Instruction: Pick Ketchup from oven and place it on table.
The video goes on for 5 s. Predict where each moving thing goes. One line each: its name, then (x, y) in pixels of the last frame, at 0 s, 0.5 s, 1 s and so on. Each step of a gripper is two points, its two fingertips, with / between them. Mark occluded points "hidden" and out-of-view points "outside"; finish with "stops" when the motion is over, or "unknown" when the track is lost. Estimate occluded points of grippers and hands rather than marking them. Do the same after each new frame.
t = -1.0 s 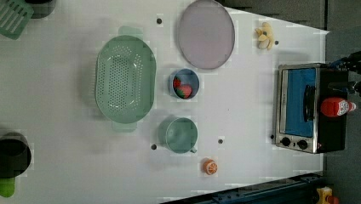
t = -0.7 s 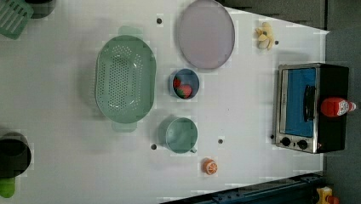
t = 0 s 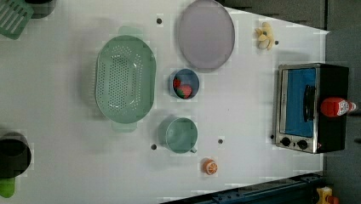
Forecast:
red ketchup bottle: (337, 107) (337, 107) (337, 107) (338, 108) (339, 109) (318, 110) (293, 110) (268, 110) (248, 104) (238, 104) (239, 101)
robot gripper: outside outside (352, 96)/(353, 119) (346, 99)/(347, 119) (340, 102)/(341, 118) (318, 103)/(321, 119) (293, 103)/(298, 119) (268, 104)/(275, 120) (246, 98)/(251, 113) (237, 97)/(242, 114) (258, 89)/(264, 111)

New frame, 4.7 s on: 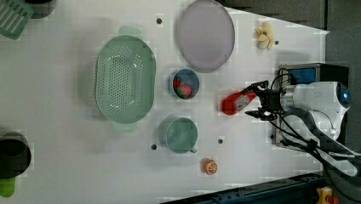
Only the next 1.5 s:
robot gripper: (239, 93)/(245, 113) (273, 86)/(279, 110) (307, 80)/(313, 108) (342, 74)/(347, 105)

